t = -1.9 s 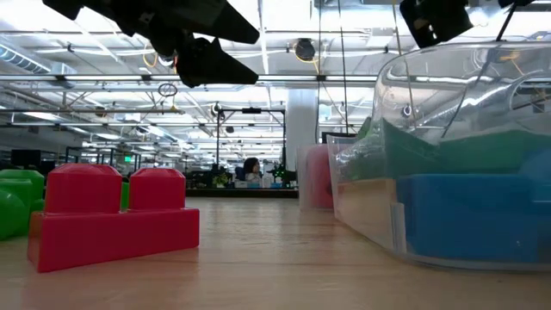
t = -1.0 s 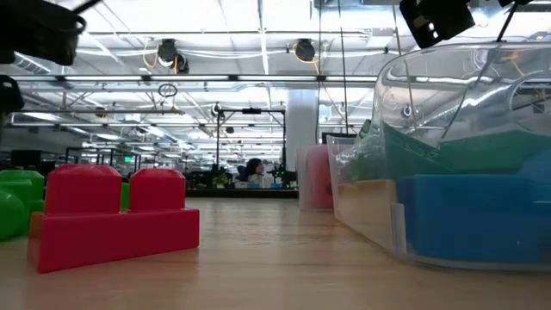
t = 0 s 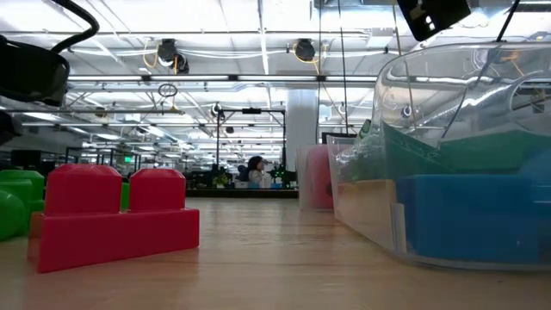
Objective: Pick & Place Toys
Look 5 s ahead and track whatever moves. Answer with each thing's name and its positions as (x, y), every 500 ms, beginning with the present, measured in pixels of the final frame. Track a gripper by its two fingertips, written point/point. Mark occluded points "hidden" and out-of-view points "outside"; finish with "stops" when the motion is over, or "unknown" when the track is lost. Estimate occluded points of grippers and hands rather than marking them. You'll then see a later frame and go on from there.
yellow toy block: hidden (9, 155) (200, 28) (244, 31) (262, 36) (299, 39) (354, 72) (351, 142) (350, 158) stops
robot's left gripper: outside outside (198, 52)/(197, 41) (268, 51)/(270, 39) (268, 52)/(270, 39) (268, 55)/(272, 33) (266, 59)/(270, 35) (267, 58)/(271, 34) (134, 17)/outside outside outside
robot's right gripper: outside/(406, 7) outside/(385, 21) outside/(357, 33) (283, 23)/(273, 49) (261, 32)/(257, 52) (271, 42)/(269, 51) (380, 66)/(369, 76) (393, 98)/(363, 116) (388, 80)/(356, 105) (385, 77)/(353, 101) (377, 61)/(341, 80)

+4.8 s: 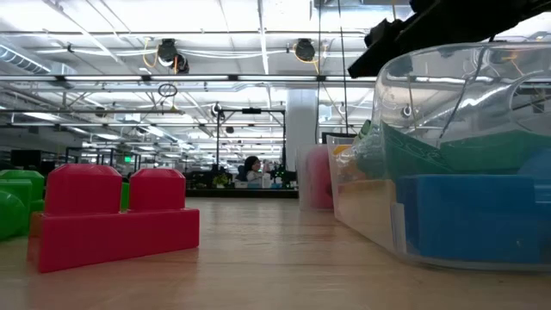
orange toy block: hidden hidden (12, 181) (153, 177) (317, 183) (311, 190) stops
green toy block: (7, 208) (9, 208) (15, 208) (106, 200) (224, 191) (270, 195) stops
green toy block: (21, 196) hidden hidden hidden hidden (11, 191) (11, 191) (11, 191) (9, 191) hidden hidden
green toy block: (125, 201) (127, 201) (132, 201) (152, 201) stops
robot's left gripper: outside outside outside outside (79, 74)/(78, 73) (37, 153)/(48, 151) outside/(19, 153) outside/(19, 172) (7, 192)/(33, 197) (86, 185)/(101, 181) (86, 170)/(109, 163)
robot's right gripper: (380, 66)/(345, 87) (374, 55)/(339, 74) (374, 53)/(338, 73) (374, 53)/(338, 73) (364, 32)/(331, 56) (365, 33)/(331, 58) (365, 33)/(331, 57) (363, 29)/(330, 54) stops

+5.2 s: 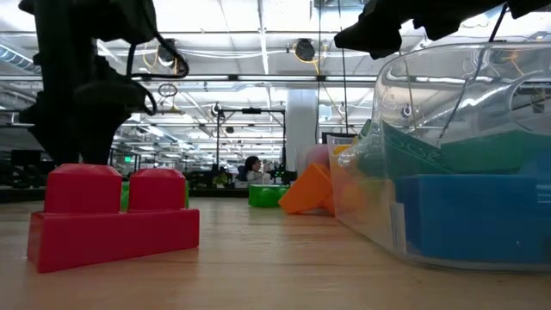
green toy block: hidden hidden (110, 188) (161, 127) (211, 66) (237, 30) (241, 23) hidden hidden (540, 99) (536, 112)
robot's left gripper: (71, 177)/(95, 177) (87, 195)/(97, 194) (98, 197)/(102, 197) (115, 193)/(115, 193) (173, 146)/(173, 146) (229, 47)/(229, 47) (233, 51)/(233, 51) (233, 47)/(233, 43) (228, 70)/(230, 48) (221, 88)/(222, 56) (170, 97)/(137, 70)
robot's right gripper: (363, 30)/(330, 55) (364, 31)/(331, 56) (364, 31)/(331, 56) (364, 31)/(331, 56) (342, 54)/(322, 65) (271, 34)/(269, 27) (227, 26)/(231, 16) (239, 2)/outside outside (494, 13)/(416, 66) (485, 16)/(410, 67)

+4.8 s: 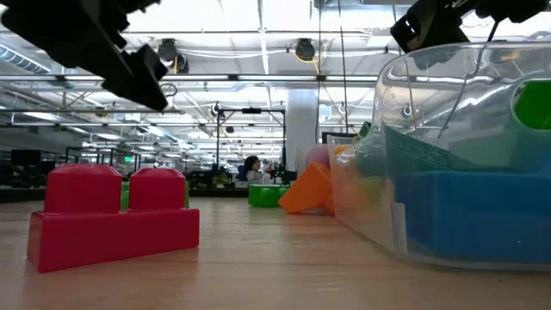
green toy block: (152, 201) (152, 201) (160, 202) (195, 146) (250, 50) (261, 32) (260, 33) (337, 74) (433, 124) (476, 143) (476, 142)
robot's left gripper: (171, 105)/(139, 79) (163, 158)/(123, 149) (166, 216)/(125, 222) (186, 164)/(169, 160) (260, 37)/(260, 19) (266, 42)/(266, 26) (266, 46)/(266, 31) (266, 45)/(266, 24) (263, 52)/(259, 29) (271, 113)/(276, 103) (287, 181)/(292, 183)
robot's right gripper: (491, 14)/(411, 68) outside/(403, 54) outside/(403, 54) outside/(384, 43) outside/(313, 22) (281, 28)/(275, 55) (261, 19)/(257, 46) (264, 33)/(262, 45) (395, 33)/(384, 43) (427, 49)/(418, 55) (422, 50)/(410, 58)

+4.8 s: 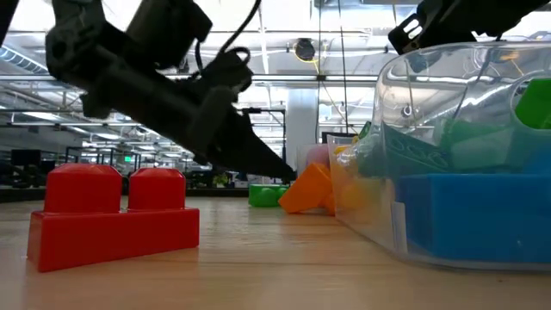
orange toy block: (311, 190) (319, 189) (319, 185) (311, 129) (305, 79) (301, 40) (306, 34) (394, 45) (447, 80) (455, 119) (455, 119)
robot's left gripper: (282, 167)/(287, 164) (302, 191)/(306, 195) (302, 197)/(303, 197) (305, 158)/(306, 158) (288, 60)/(288, 59) (288, 50)/(288, 50) (287, 53)/(287, 52) (286, 55)/(285, 47) (286, 76)/(289, 67) (264, 150)/(277, 145) (261, 197)/(281, 199)
robot's right gripper: (422, 50)/(410, 58) (421, 49)/(410, 57) (422, 49)/(410, 58) (422, 50)/(410, 58) (339, 71)/(337, 75) (286, 60)/(281, 78) (292, 41)/(290, 50) (374, 7)/(357, 26) (442, 41)/(407, 70) (437, 17)/(392, 55) (437, 19)/(393, 56)

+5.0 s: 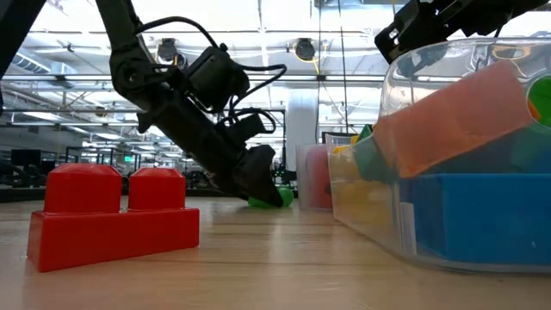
green toy block: (270, 196) (257, 189) (261, 88) (267, 43) (268, 38) (290, 39) (381, 71) (362, 127) stops
red two-stud toy block: (113, 219) (113, 219) (113, 219) (113, 219) (113, 219) (113, 219) (113, 219) (113, 219) (112, 222) (141, 209) (167, 201)
robot's left gripper: (261, 197)/(281, 199) (255, 193)/(264, 194) (250, 109)/(254, 100) (265, 46)/(268, 26) (266, 50)/(269, 31) (267, 46)/(268, 18) (263, 53)/(262, 20) (257, 54)/(253, 12) (166, 165)/(100, 137) (182, 183)/(158, 180) (163, 178)/(163, 169)
robot's right gripper: (437, 19)/(393, 56) (437, 22)/(394, 57) (432, 24)/(391, 58) (305, 37)/(298, 61) (268, 23)/(265, 56) (276, 37)/(273, 52) (387, 63)/(369, 80) (429, 41)/(372, 87) (428, 41)/(372, 87) (425, 38)/(370, 84) (423, 36)/(368, 82)

